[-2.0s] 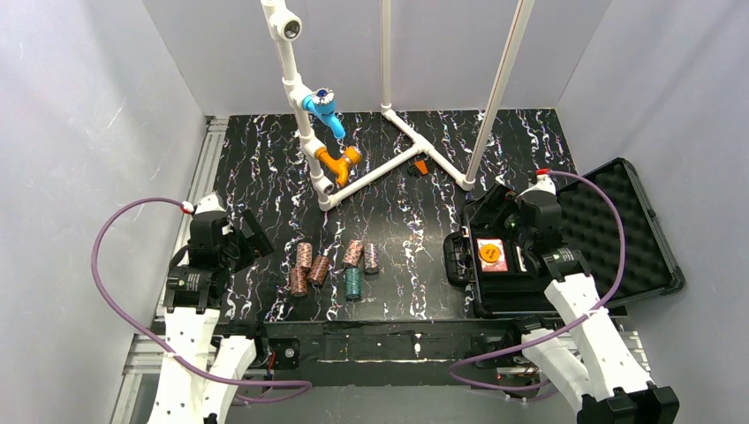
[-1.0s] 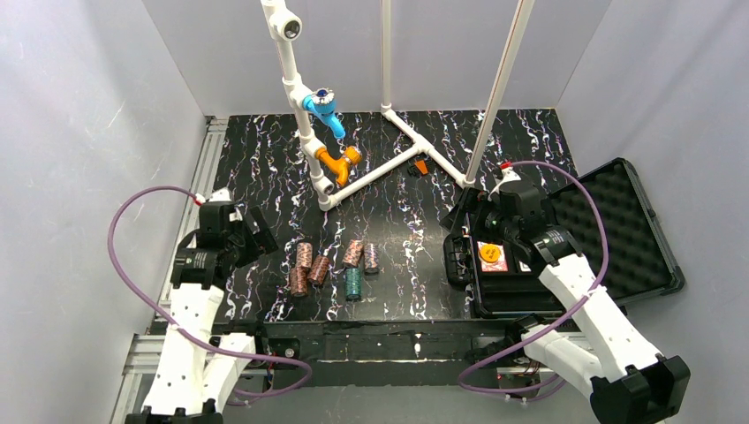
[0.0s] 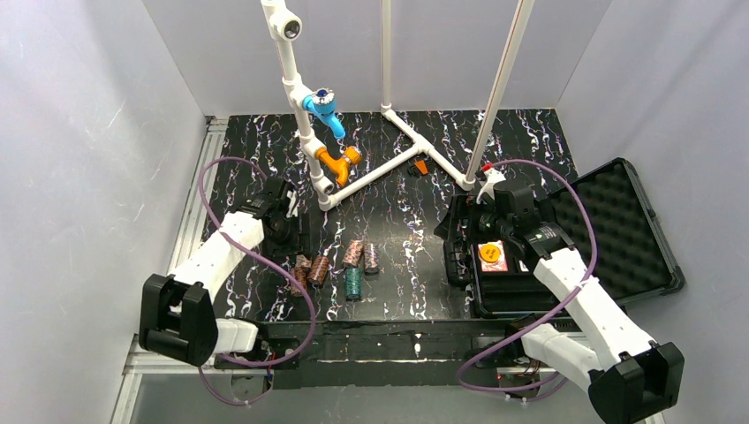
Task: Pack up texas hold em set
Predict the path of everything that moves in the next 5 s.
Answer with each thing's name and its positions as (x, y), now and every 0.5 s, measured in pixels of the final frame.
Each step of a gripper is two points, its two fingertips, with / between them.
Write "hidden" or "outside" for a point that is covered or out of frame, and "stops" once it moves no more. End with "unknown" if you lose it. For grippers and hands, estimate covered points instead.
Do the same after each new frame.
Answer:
robot's left gripper: (287, 259)/(310, 258) (289, 252)/(309, 252) (294, 250)/(310, 251) (296, 256)/(310, 257) (297, 256)/(309, 256) (297, 256)/(309, 256) (297, 246)/(308, 246) (293, 246)/(304, 245) (291, 249)/(303, 247) (297, 254)/(308, 251) (303, 256)/(313, 250)
robot's right gripper: (436, 230)/(465, 230) (433, 231)/(461, 231) (435, 229)/(463, 229) (435, 230)/(463, 229) (436, 230)/(464, 229) (436, 231)/(464, 230) (434, 232)/(462, 232) (427, 231)/(453, 231) (411, 241)/(434, 238) (382, 260)/(402, 248) (347, 291)/(364, 270)

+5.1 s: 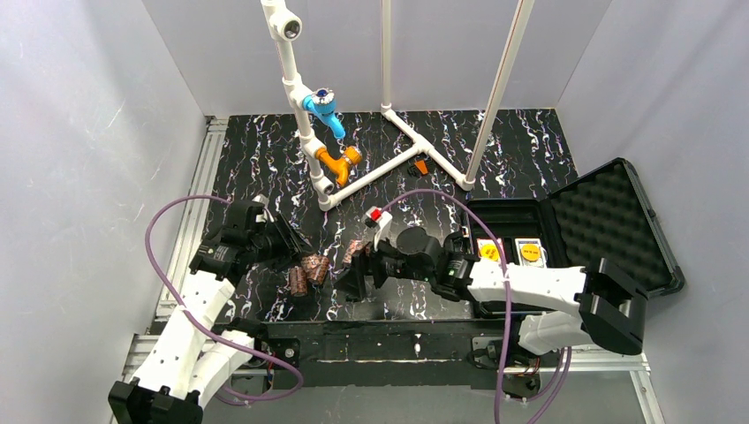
tan and brown poker chip stack: (307, 259) (310, 257) (312, 252) (313, 249) (314, 250) (314, 252) (318, 254) (336, 243) (392, 227) (430, 215) hidden
robot's left gripper: (304, 256)/(313, 250) (307, 254)/(316, 248) (311, 253)/(319, 248) (312, 253)/(321, 248) (313, 252)/(321, 248) (311, 254)/(319, 250) (301, 255)/(324, 249) (287, 253)/(313, 253) (279, 251)/(307, 252) stops
robot's right gripper: (335, 282)/(353, 262) (316, 265)/(337, 250) (311, 265)/(331, 252) (310, 263)/(326, 252) (310, 263)/(322, 256) (308, 265)/(320, 258) (318, 272)/(331, 265) (342, 254)/(357, 250) (393, 234)/(410, 234) (426, 220)/(444, 225) (480, 191)/(493, 204)

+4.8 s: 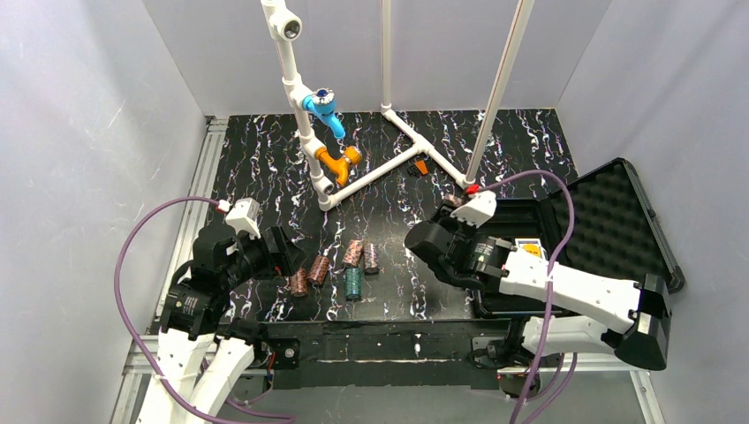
tan and brown poker chip stack: (454, 204) hidden hidden hidden hidden hidden hidden hidden hidden (523, 213) (523, 213)
robot's right gripper: (438, 212)/(455, 219) (492, 188)/(503, 202) (507, 189)/(515, 204) (514, 200)/(520, 215) (512, 204)/(518, 219) (509, 205)/(514, 219) (513, 204)/(517, 219) (518, 204)/(521, 219) (517, 197)/(523, 221) (517, 196)/(523, 221) (521, 191)/(531, 221)

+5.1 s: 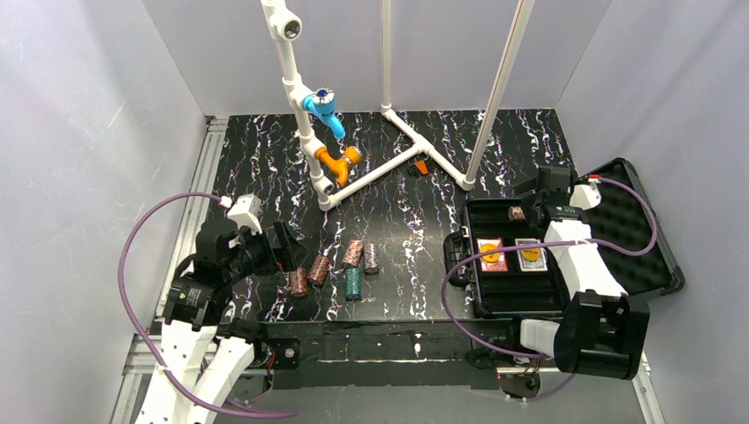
robot's left gripper: (279, 249)/(308, 249) (267, 252)/(300, 247) (275, 251)/(306, 245) (290, 246)/(318, 245) (304, 253)/(328, 258) (309, 258)/(327, 264) (311, 262)/(327, 268) (316, 264)/(329, 270) (318, 265)/(328, 270) stops
robot's right gripper: (523, 192)/(536, 223) (520, 190)/(540, 218) (500, 195)/(523, 219) (483, 200)/(507, 221) (477, 200)/(500, 219) (477, 203)/(500, 222) (473, 205)/(496, 223) stops

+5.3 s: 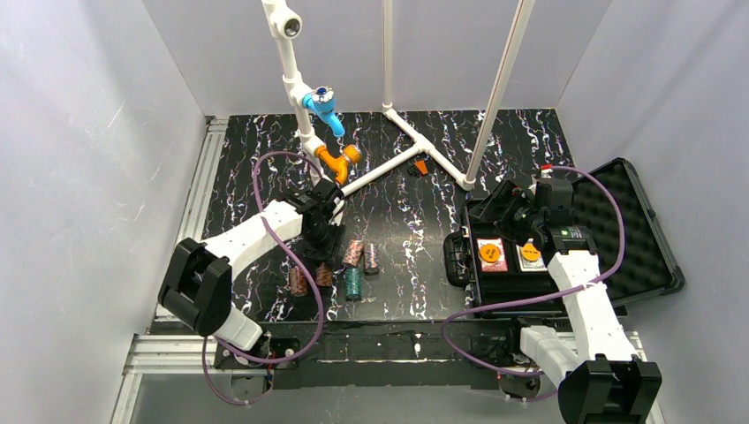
red-brown poker chip stack: (324, 273) (330, 273) (337, 272) (344, 270) (350, 267) (353, 265) (355, 263) (357, 260) (360, 257) (370, 251) (380, 246)
robot's left gripper: (322, 266)/(333, 269) (328, 265)/(338, 268) (335, 265)/(345, 266) (342, 263)/(352, 263) (346, 260)/(356, 260) (348, 261)/(357, 260) (350, 258)/(359, 257) (345, 254)/(361, 254) (314, 245)/(343, 250) (278, 259)/(310, 265) (269, 257)/(302, 261)
robot's right gripper: (472, 211)/(496, 228) (454, 216)/(475, 228) (412, 233)/(430, 233) (390, 260)/(405, 244) (369, 273)/(381, 252) (357, 274)/(368, 254) (348, 271)/(358, 254) (347, 269)/(353, 259) (355, 272)/(362, 262) (367, 263)/(378, 255) (388, 240)/(404, 238)

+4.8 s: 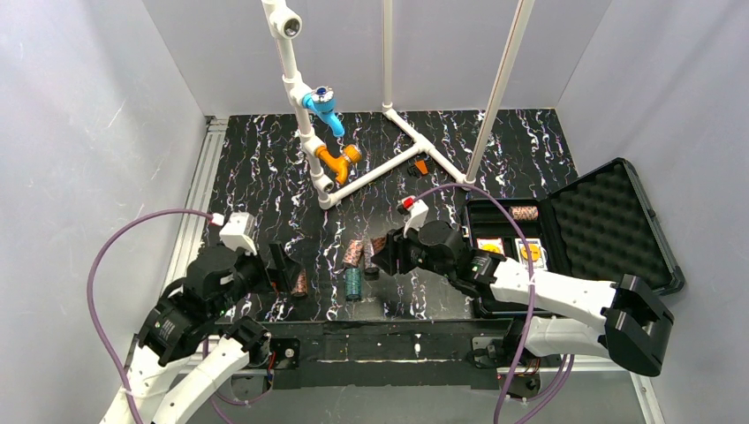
red-brown poker chip stack: (380, 246) hidden hidden hidden hidden hidden hidden hidden hidden hidden (496, 214)
robot's right gripper: (372, 257)/(385, 250) (406, 227)/(423, 228) (457, 200)/(471, 209) (485, 203)/(495, 216) (493, 199)/(500, 213) (487, 201)/(493, 216) (491, 204)/(495, 218) (494, 204)/(498, 219) (494, 202)/(498, 220) (495, 199)/(498, 221) (498, 196)/(503, 223)

